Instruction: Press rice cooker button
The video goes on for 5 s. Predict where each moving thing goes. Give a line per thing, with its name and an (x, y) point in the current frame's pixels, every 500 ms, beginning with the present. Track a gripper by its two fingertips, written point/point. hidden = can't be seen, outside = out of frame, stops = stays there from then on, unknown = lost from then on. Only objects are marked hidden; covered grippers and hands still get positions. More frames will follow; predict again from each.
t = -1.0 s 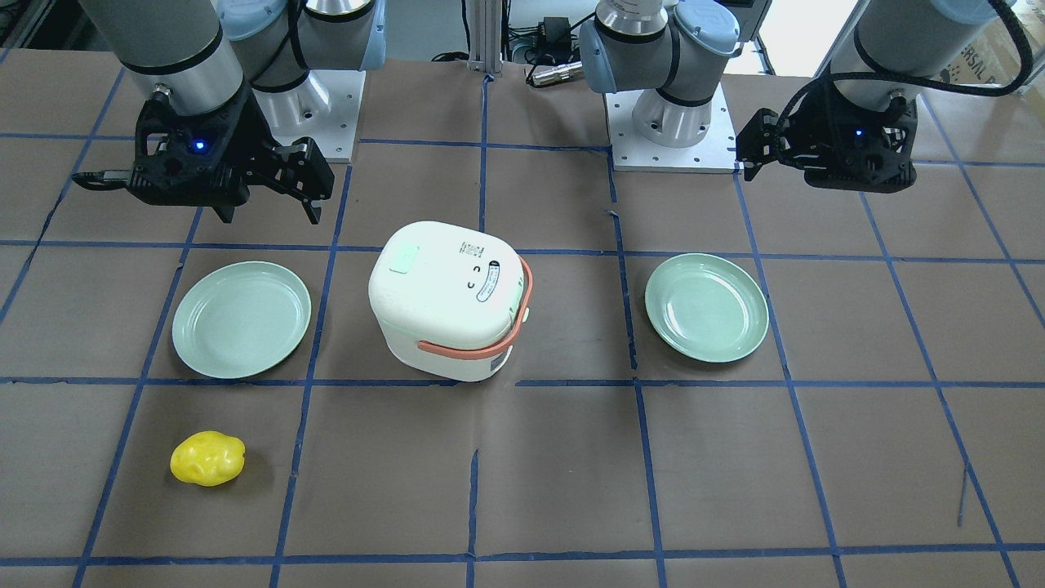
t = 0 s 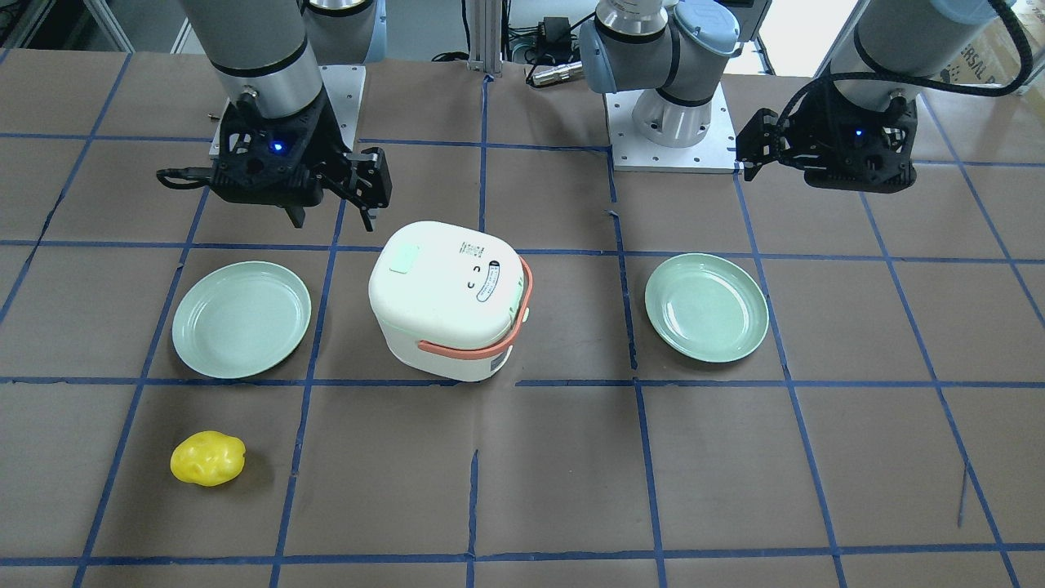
robot's right gripper: (366, 221)/(294, 218) (394, 235)/(374, 235) (392, 243)/(390, 243) (398, 246)/(396, 246) (399, 251)/(398, 251) (400, 254)/(398, 254) (400, 257)/(399, 257) (401, 257)/(399, 257) (399, 256)/(393, 256) (375, 251)/(311, 246) (308, 262)/(217, 257)

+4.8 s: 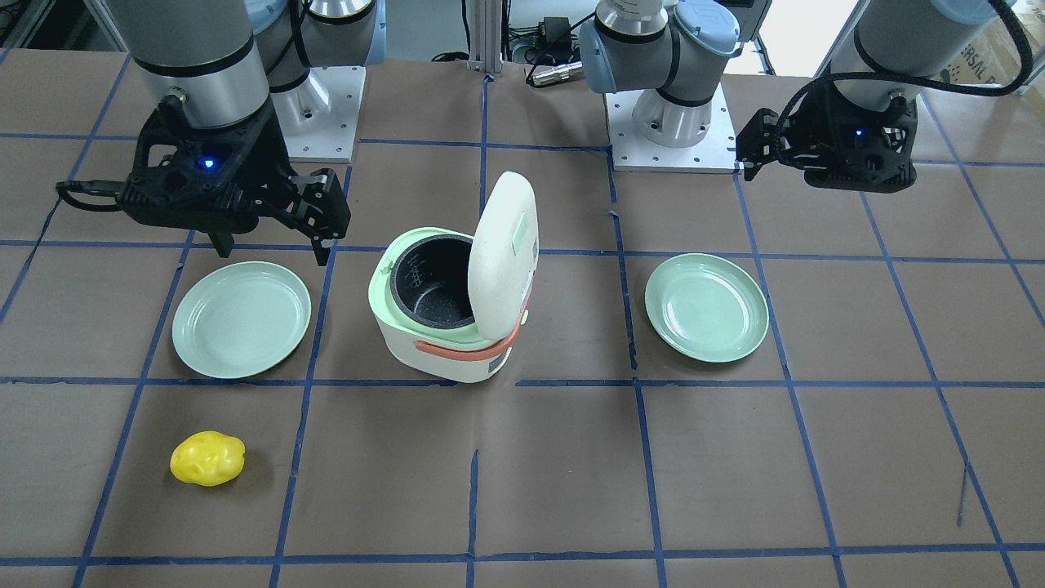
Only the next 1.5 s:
robot's right gripper: (326, 258)/(236, 252) (308, 257)/(219, 258) (326, 230)/(242, 236) (327, 230)/(244, 235)

